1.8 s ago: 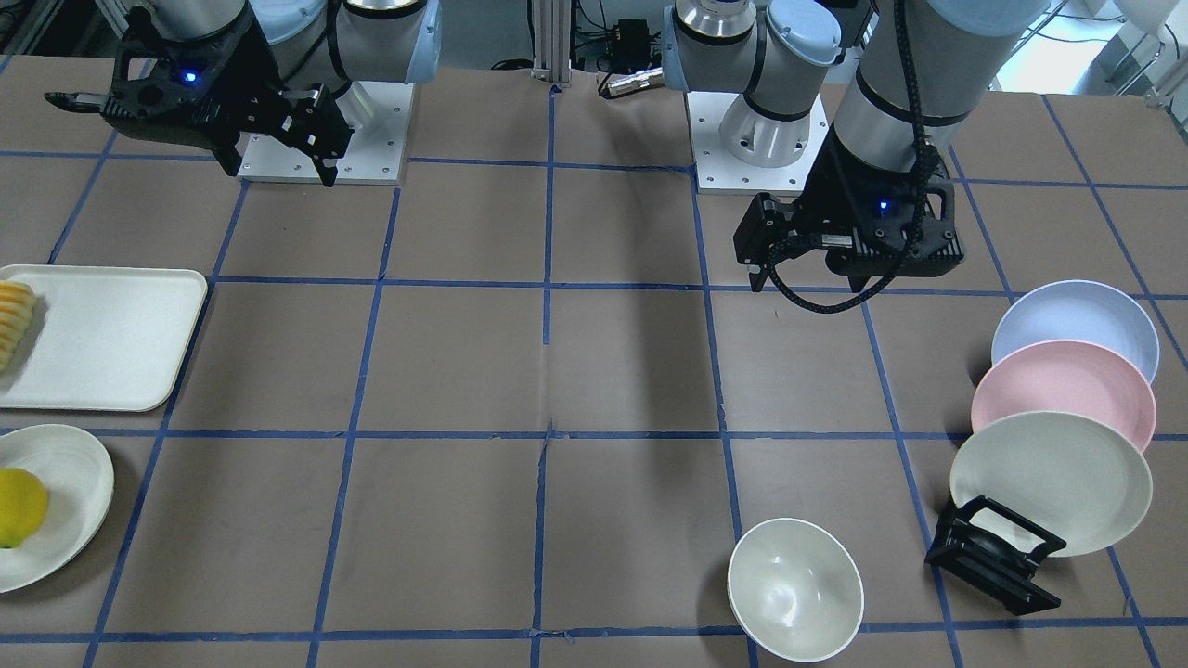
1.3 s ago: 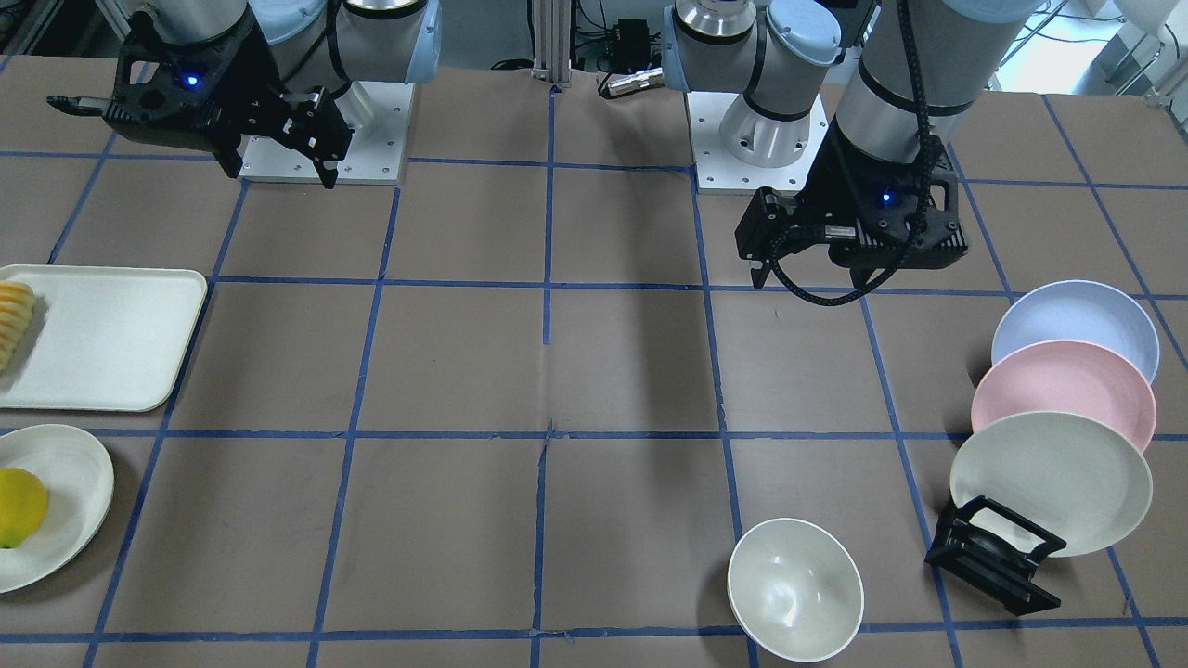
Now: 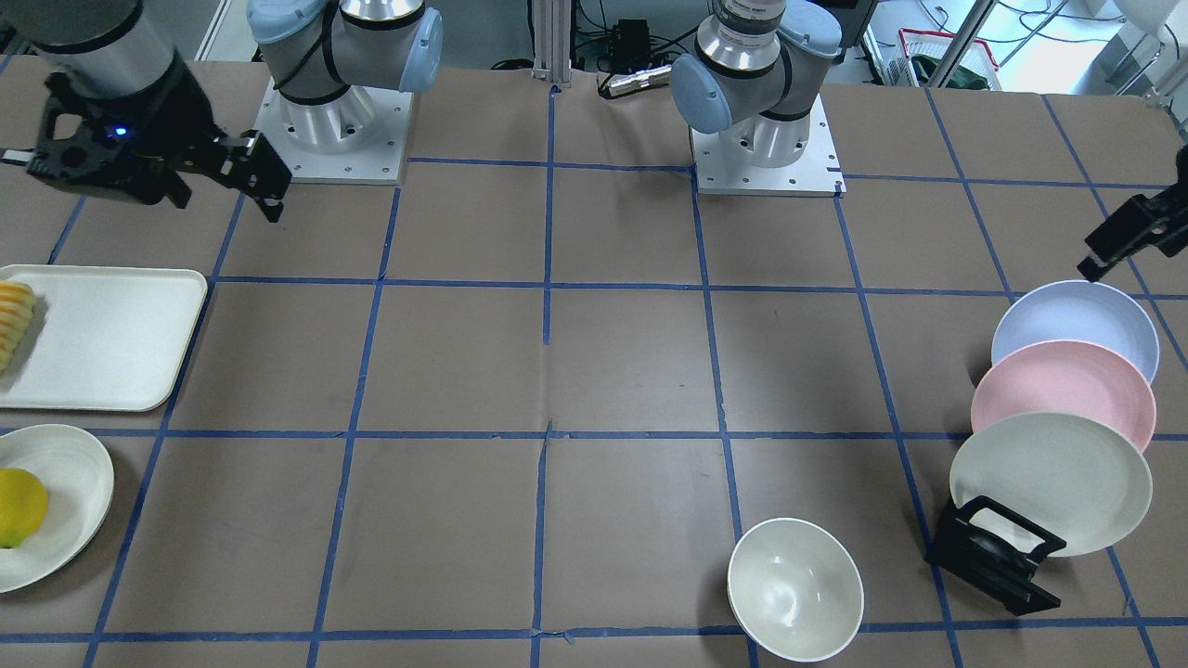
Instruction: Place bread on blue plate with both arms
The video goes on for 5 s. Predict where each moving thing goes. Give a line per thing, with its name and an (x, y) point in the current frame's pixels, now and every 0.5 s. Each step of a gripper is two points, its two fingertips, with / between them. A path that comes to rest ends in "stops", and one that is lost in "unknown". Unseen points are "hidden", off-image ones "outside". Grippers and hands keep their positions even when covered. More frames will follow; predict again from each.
blue plate: (1075, 340) (1075, 340) (1075, 340) (1075, 340) (1075, 340) (1087, 335) (1107, 327) (1167, 270) (1137, 247) (1022, 258) (797, 322)
ridged yellow bread: (6, 325) (6, 325) (6, 325) (6, 325) (6, 325) (6, 325) (6, 325) (6, 325) (7, 323) (16, 319) (42, 312)
robot's left gripper: (1156, 252)/(1085, 275) (1182, 255)/(1134, 287) (1154, 276)/(1118, 309) (1146, 288)/(1114, 319) (1122, 306)/(1113, 314) (1125, 309)/(1125, 309) (1163, 289)/(1163, 289) outside outside (1085, 228)/(1085, 228) (788, 356)/(788, 356)
robot's right gripper: (275, 212)/(190, 200) (129, 236)/(43, 229) (15, 255)/outside outside outside (8, 336)/outside (20, 341)/outside (23, 341)/outside (13, 338)/outside outside outside

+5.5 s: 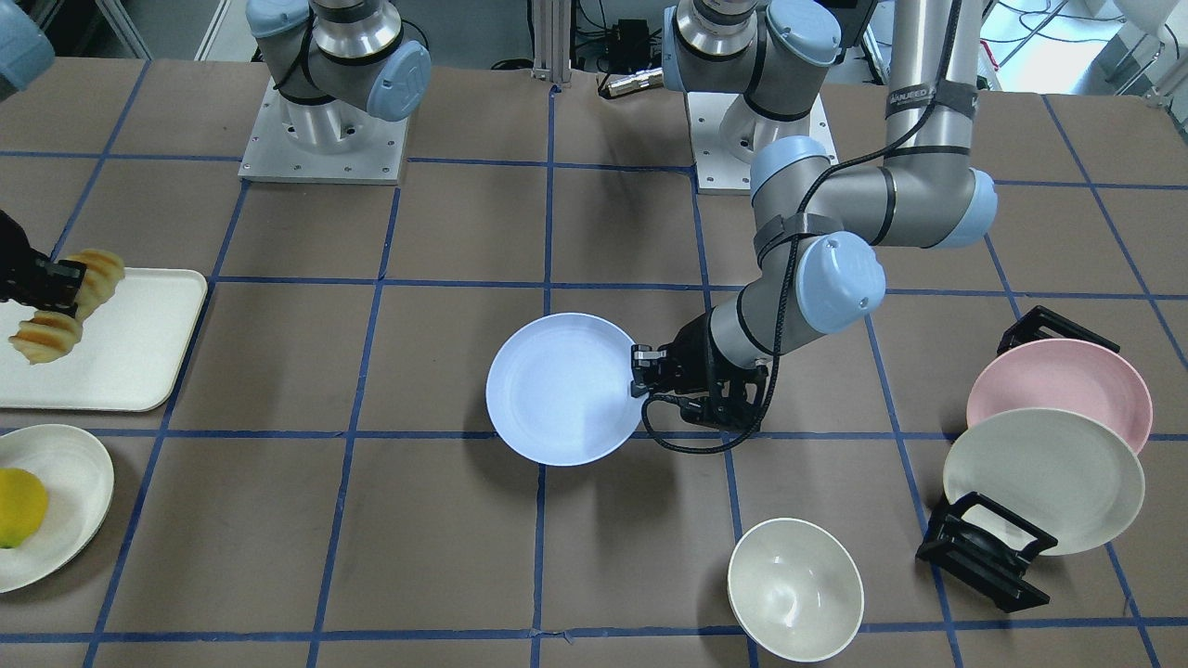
blue plate: (566, 388) (546, 400) (533, 408) stops
ridged yellow bread: (69, 304) (190, 323) (306, 343) (411, 368) (511, 392) (526, 400) stops
robot's left gripper: (637, 390)/(637, 390) (604, 398)/(604, 398) (627, 421)/(600, 414) (717, 402)/(645, 389) (793, 306)/(708, 296) (824, 266)/(736, 260) (827, 266)/(738, 260) (829, 262)/(740, 256) (829, 259)/(740, 253) stops
robot's right gripper: (70, 313)/(61, 313) (188, 329)/(180, 329) (311, 344)/(303, 344) (417, 373)/(409, 373) (505, 392)/(497, 392) (532, 395)/(525, 395) (538, 396)/(520, 395) (558, 394)/(499, 392) (507, 388)/(432, 381) (388, 311)/(306, 299) (335, 228)/(248, 216)

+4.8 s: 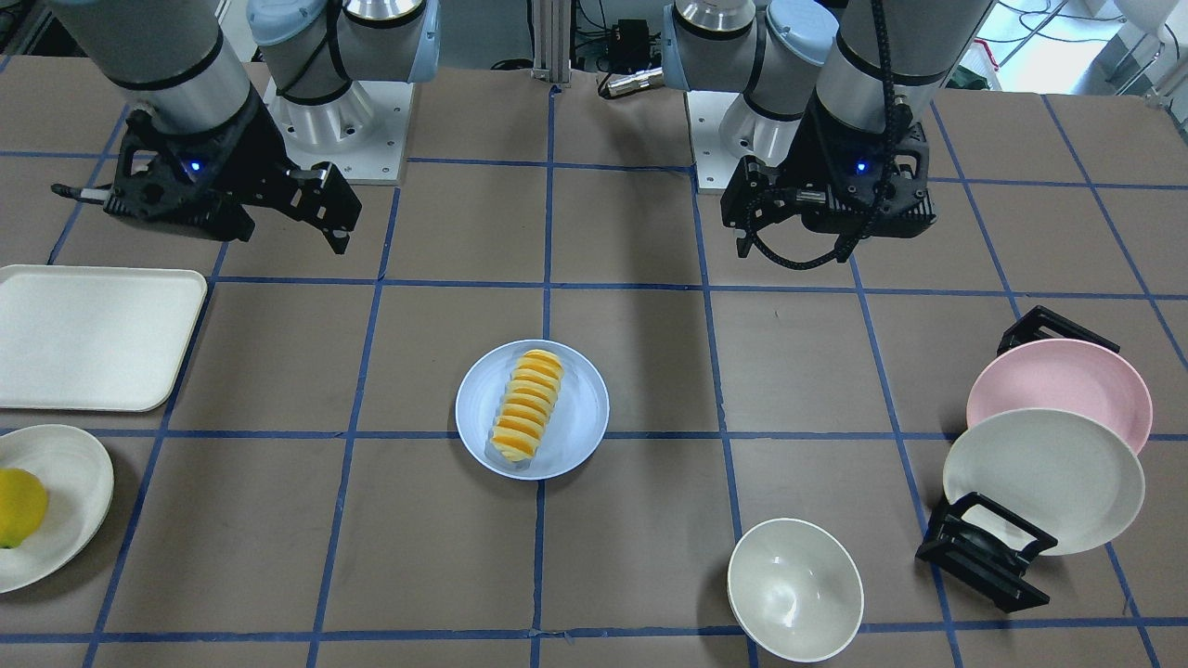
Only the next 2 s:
robot's right gripper: (341, 249)/(255, 237) (338, 219)/(251, 209) (338, 226)/(251, 215) (325, 227)/(236, 214) (324, 228)/(236, 214)

